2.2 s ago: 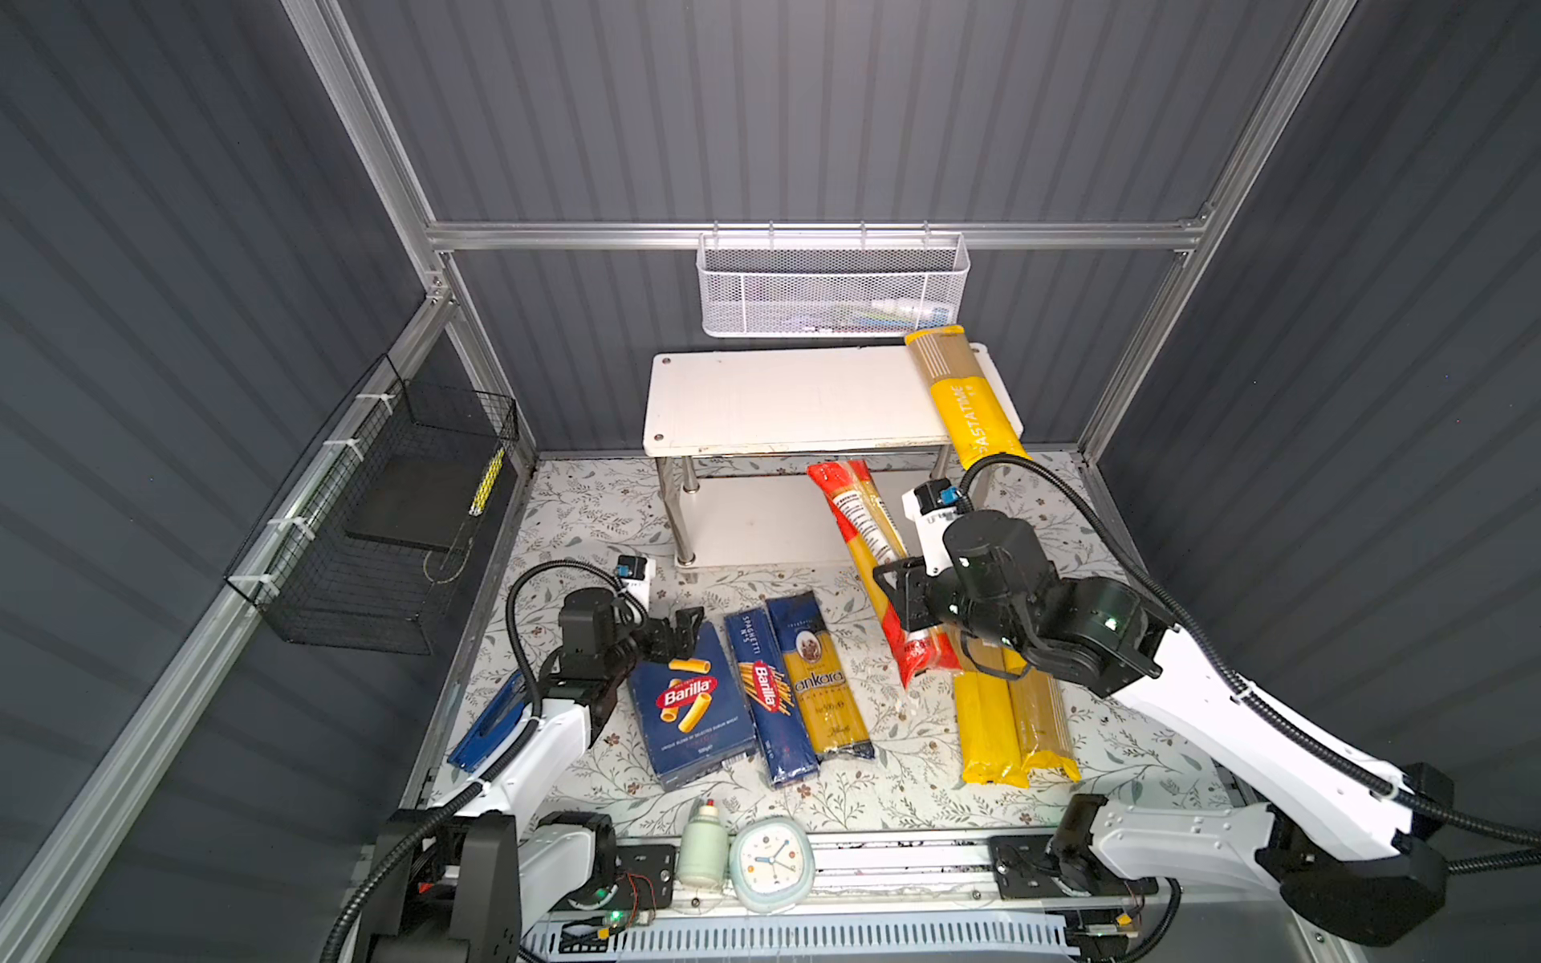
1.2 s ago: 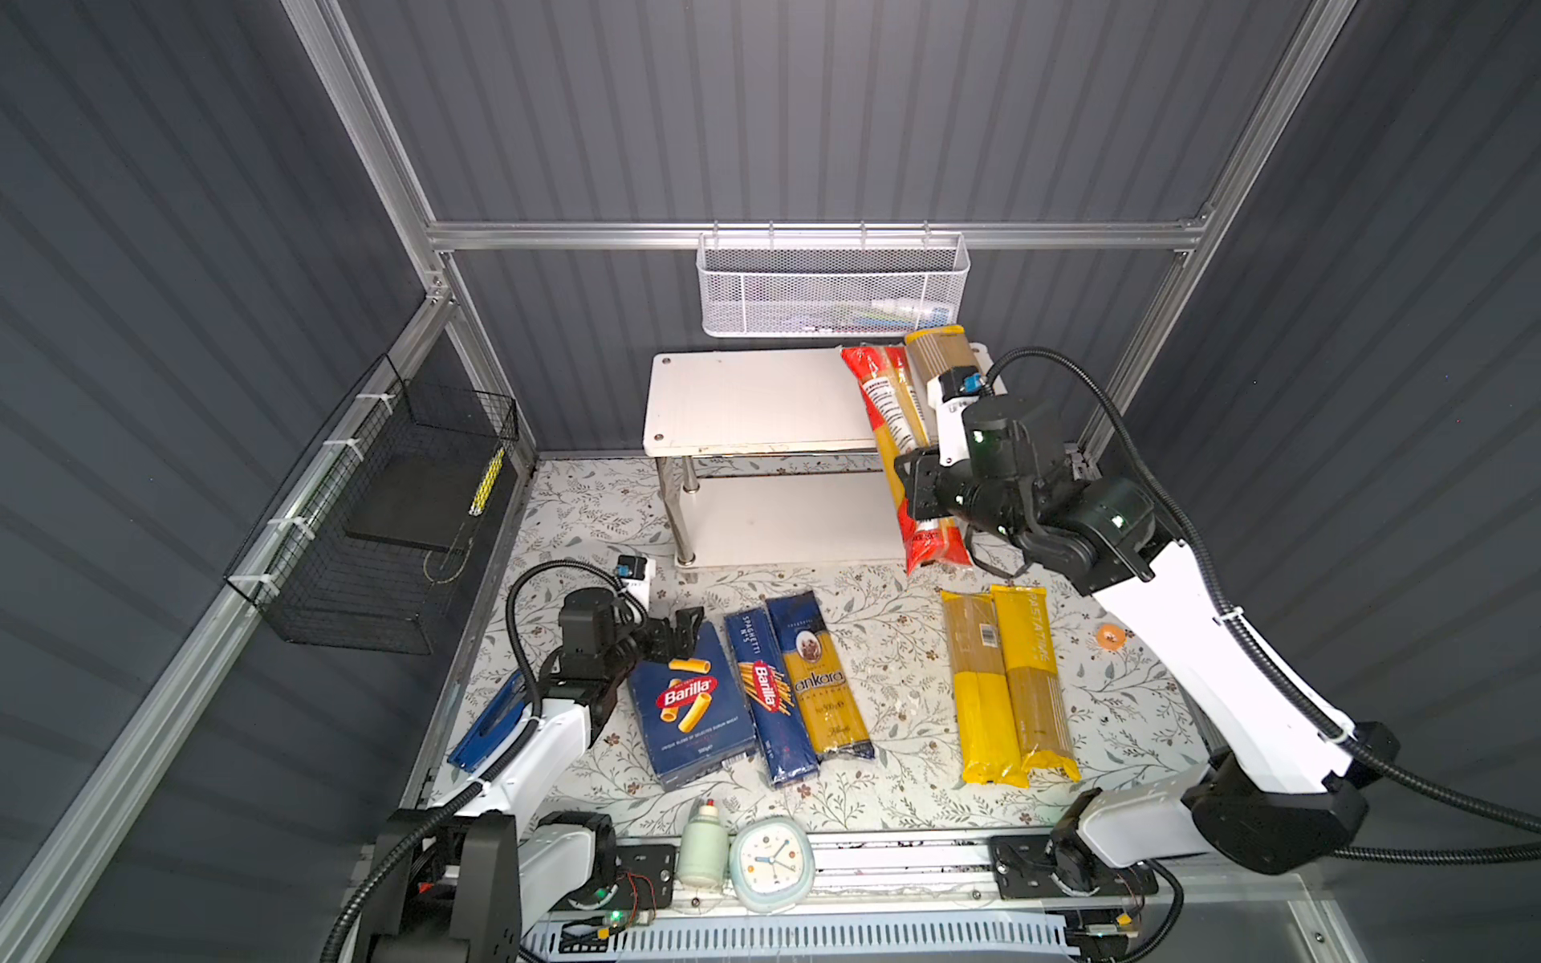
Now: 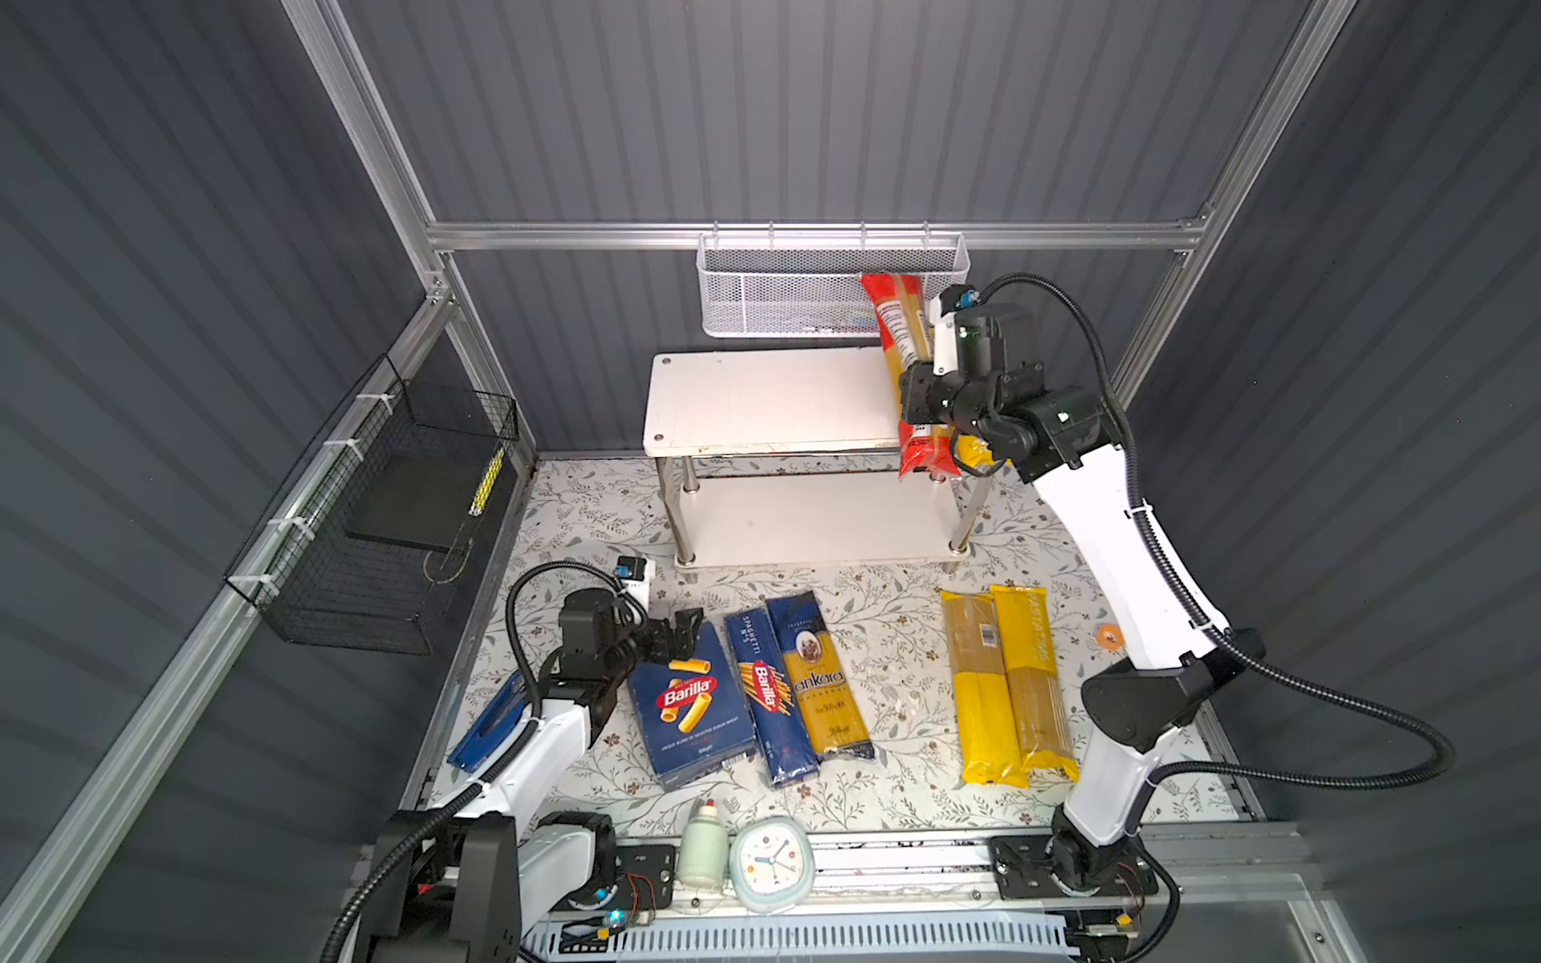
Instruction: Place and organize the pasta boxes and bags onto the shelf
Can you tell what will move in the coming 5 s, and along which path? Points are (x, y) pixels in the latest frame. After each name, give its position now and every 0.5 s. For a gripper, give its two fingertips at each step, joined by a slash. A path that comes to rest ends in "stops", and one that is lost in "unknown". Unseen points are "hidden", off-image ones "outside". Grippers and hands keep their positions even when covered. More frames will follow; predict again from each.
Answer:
robot's right gripper: (900, 380)/(917, 380) (903, 382)/(919, 383) (898, 370)/(924, 373) (919, 369)/(951, 370) (944, 487)/(965, 484) (927, 478)/(935, 477) (909, 478)/(915, 477) (891, 468)/(896, 467) (888, 462)/(917, 458) (945, 508)/(985, 502) (955, 600)/(997, 603)

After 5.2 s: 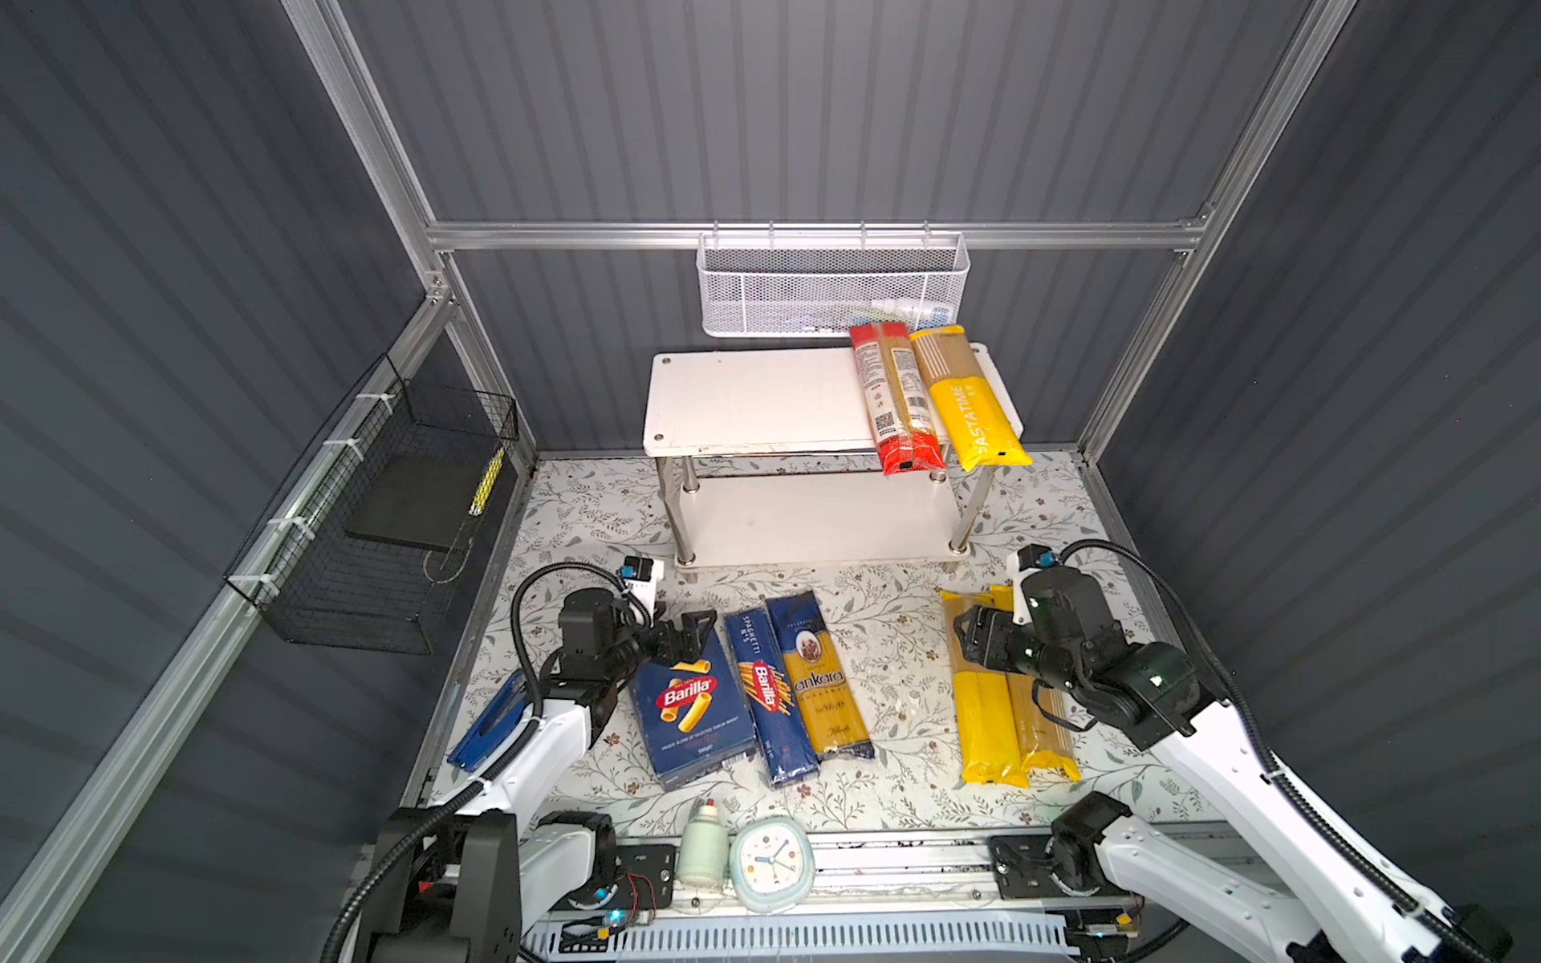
yellow spaghetti bag with barcode: (982, 689) (982, 689) (982, 689) (982, 689) (980, 689) (961, 687) (935, 684) (929, 684) (920, 680) stops
robot's right gripper: (956, 622)/(1001, 630) (956, 649)/(999, 663) (957, 654)/(1000, 671) (963, 644)/(1004, 666) (952, 649)/(991, 670) (935, 651)/(970, 671) (903, 634)/(942, 650) (917, 634)/(959, 649) (883, 636)/(929, 642) (888, 682)/(945, 677) (890, 695)/(948, 687)

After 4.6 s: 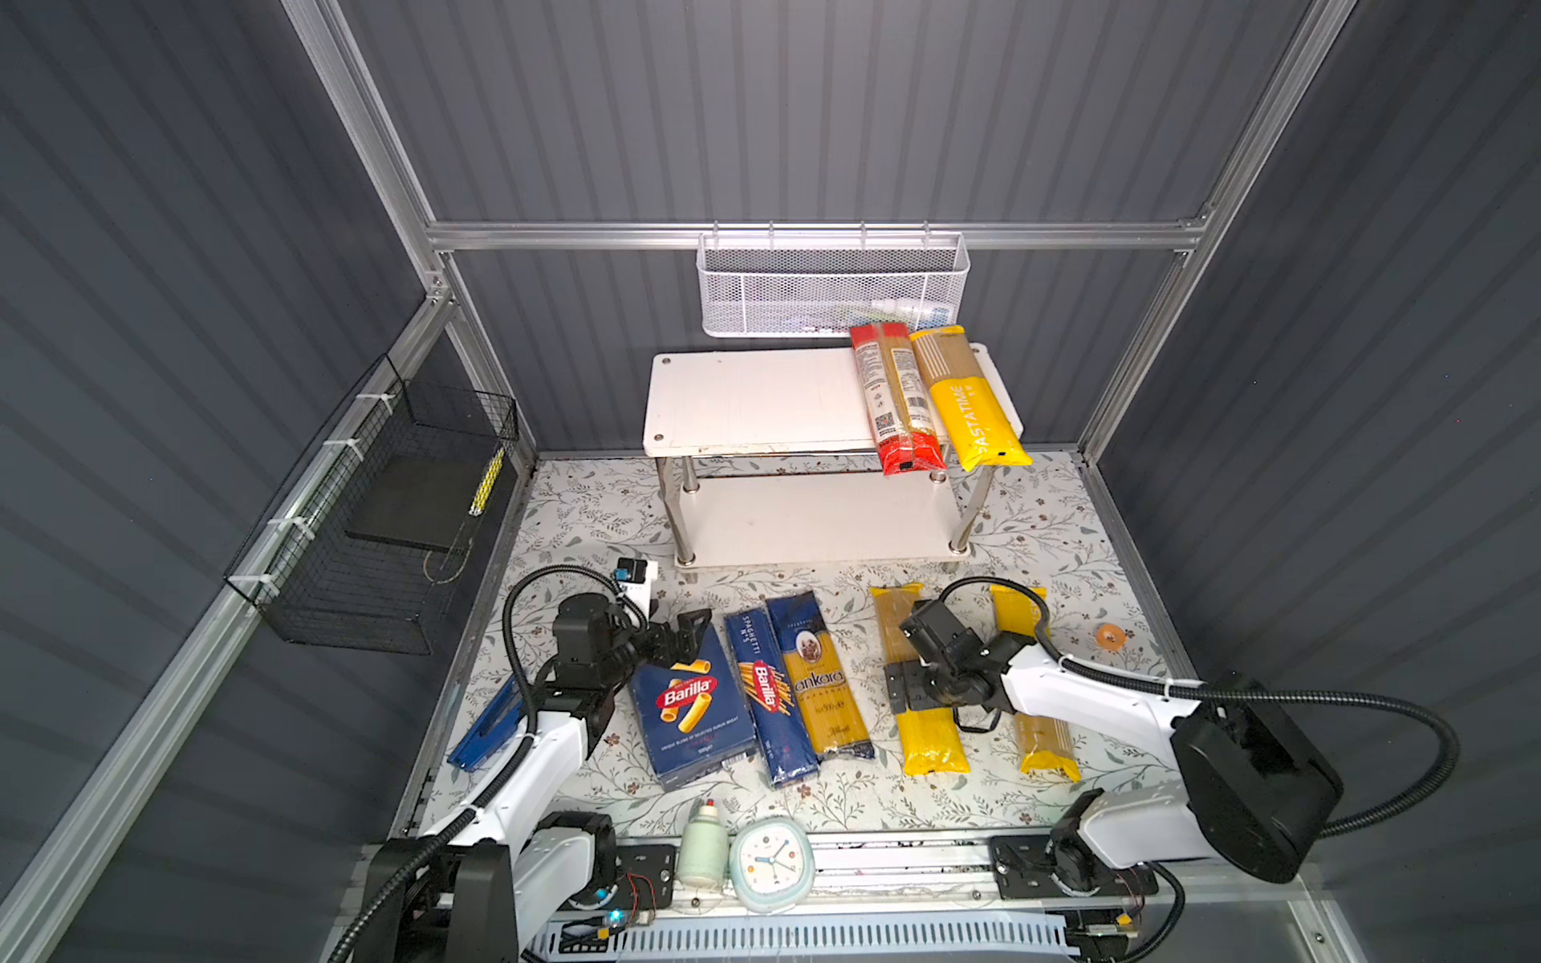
yellow spaghetti bag with barcode: (917, 679) (917, 679) (917, 679) (917, 679) (921, 679) (919, 677) (900, 666) (874, 644) (859, 600) (845, 556) (845, 484)
robot's left gripper: (658, 603)/(708, 613) (657, 603)/(708, 612) (654, 602)/(706, 611) (653, 602)/(705, 610) (656, 602)/(707, 609) (679, 595)/(727, 605) stops
robot's right gripper: (891, 690)/(949, 683) (888, 693)/(945, 686) (888, 687)/(937, 684) (896, 685)/(929, 684) (909, 687)/(927, 686) (906, 688)/(922, 687) (892, 674)/(907, 672) (866, 661)/(880, 657) (859, 630)/(874, 624) (840, 574)/(856, 568) (839, 502)/(856, 497)

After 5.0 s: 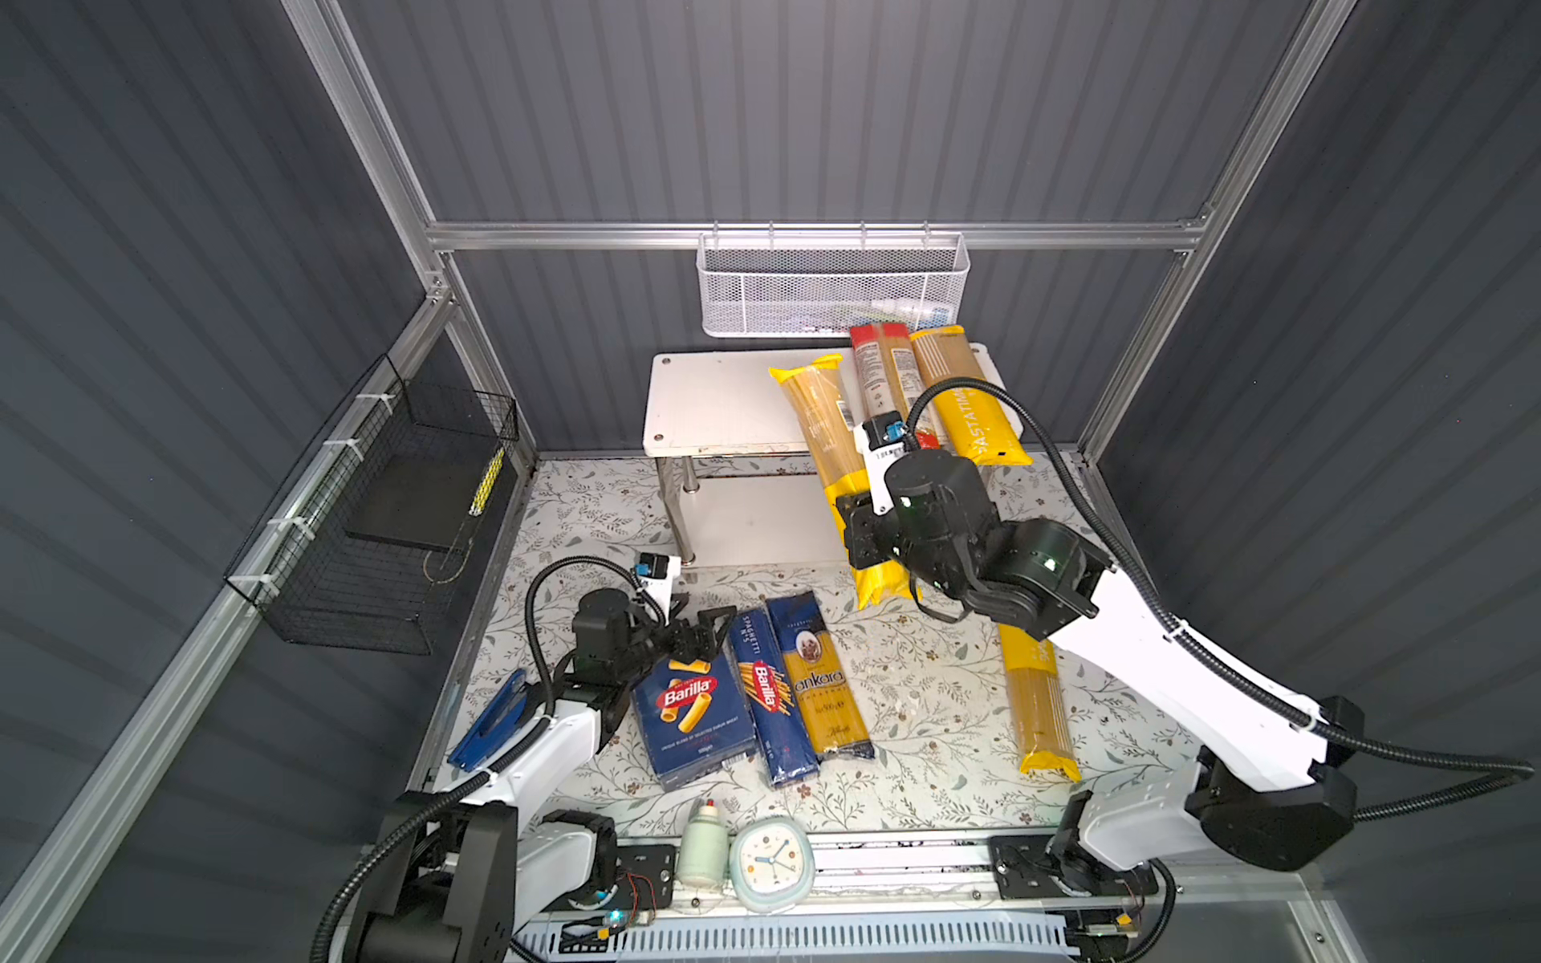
yellow spaghetti bag with barcode: (845, 484) (828, 433) (821, 409) (814, 385) (831, 376) (833, 368) (836, 368) (826, 404) stops
robot's right gripper: (839, 502)/(856, 497) (822, 454)/(838, 449) (814, 431)/(830, 426) (805, 406)/(822, 402) (820, 396)/(836, 393) (820, 388)/(837, 387) (821, 387)/(838, 386) (812, 371)/(839, 371) (821, 377)/(852, 374) (863, 472)/(883, 466) (859, 476)/(871, 472)

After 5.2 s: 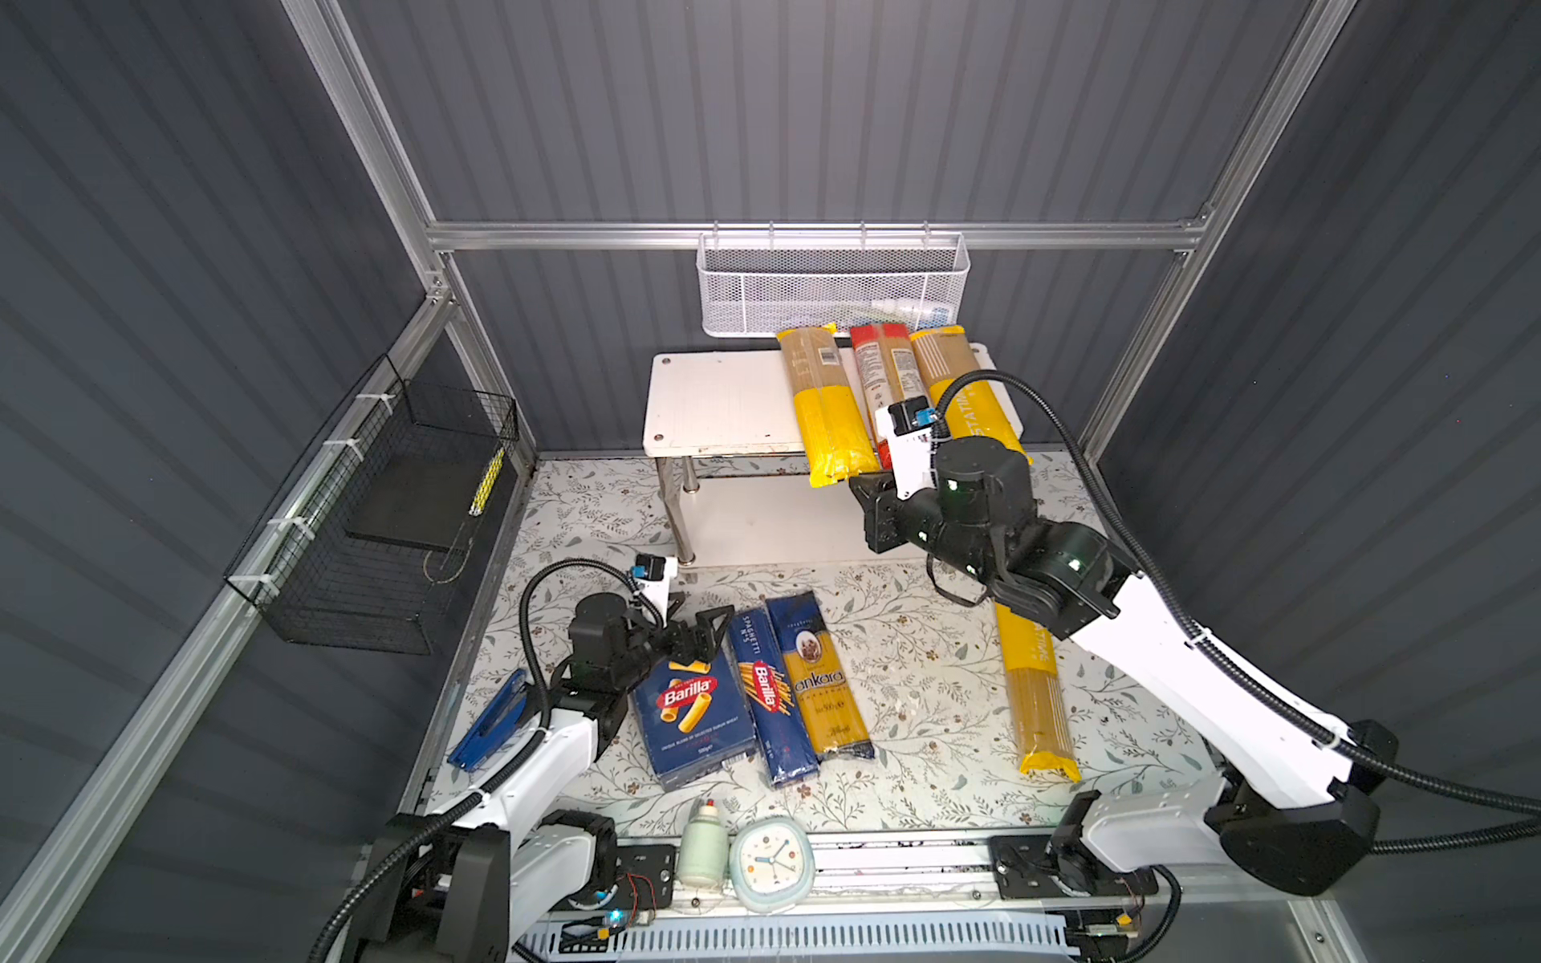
robot's right gripper: (849, 482)/(857, 479) (828, 484)/(833, 482) (814, 479)/(818, 478) (819, 485)/(829, 481) (889, 555)/(911, 549) (928, 603)/(962, 602) (946, 621)/(999, 629) (990, 633)/(1047, 664) (1008, 642)/(1055, 684) (989, 637)/(1033, 677) (984, 638)/(1033, 675)

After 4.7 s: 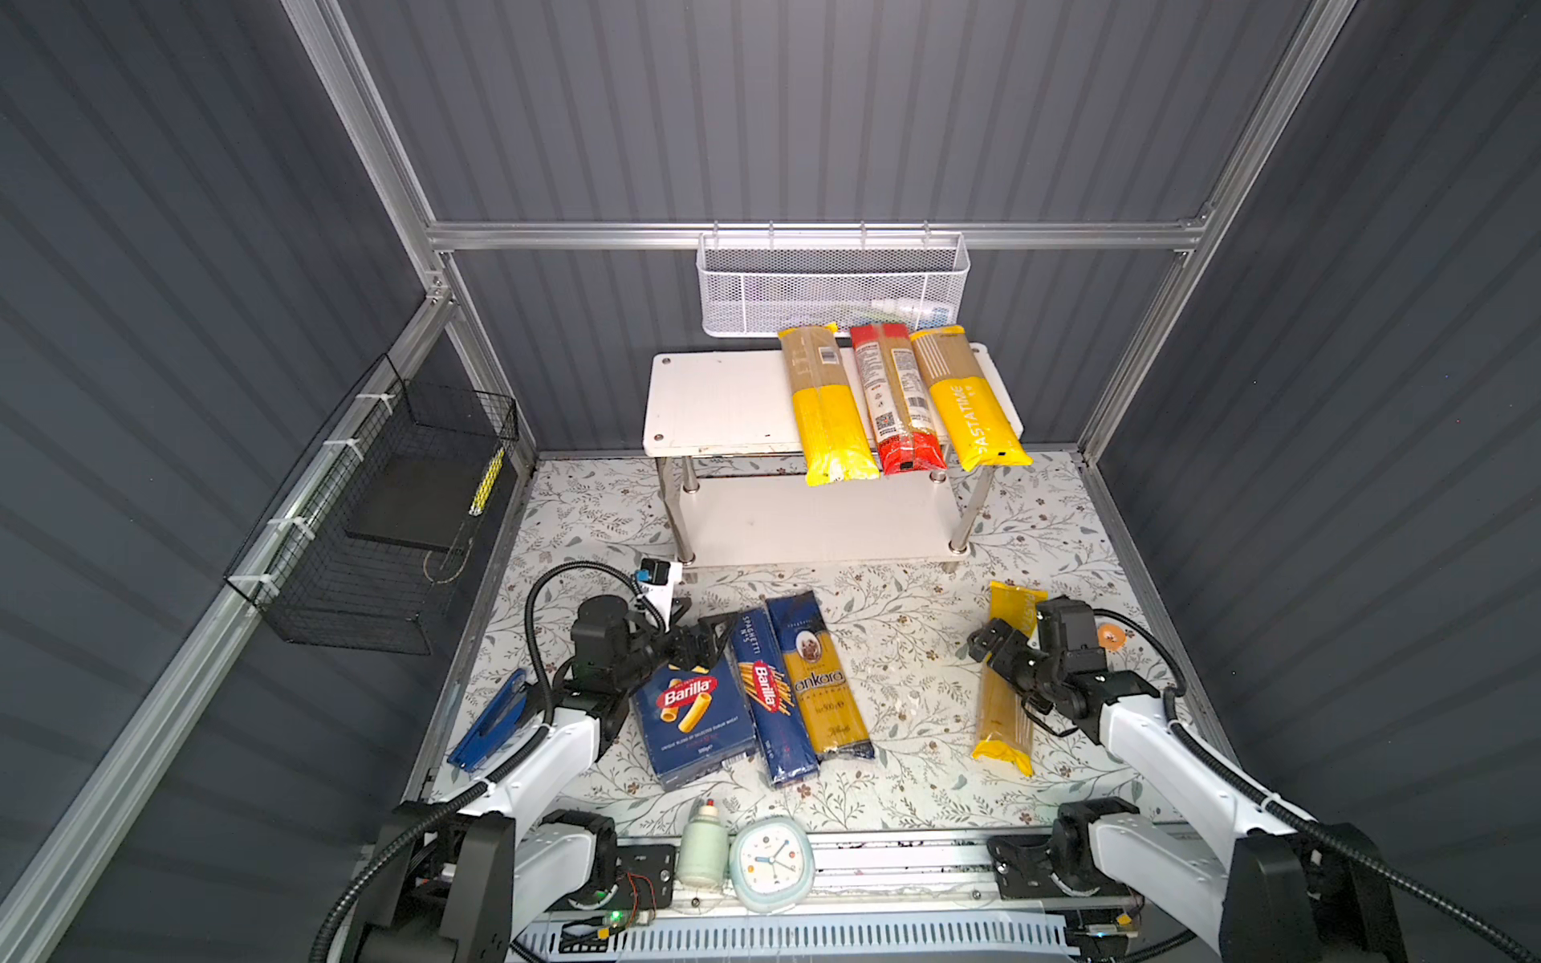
yellow spaghetti bag: (1009, 679) (1006, 679) (991, 675) (964, 668) (950, 664) (932, 662) stops
robot's right gripper: (971, 640)/(1015, 676) (995, 629)/(1044, 667) (974, 638)/(1024, 670) (931, 646)/(986, 669) (951, 625)/(1005, 651) (904, 624)/(959, 635) (898, 656)/(957, 658) (907, 668)/(967, 678) (898, 659)/(955, 671) (908, 664)/(952, 674) (916, 669)/(943, 674)

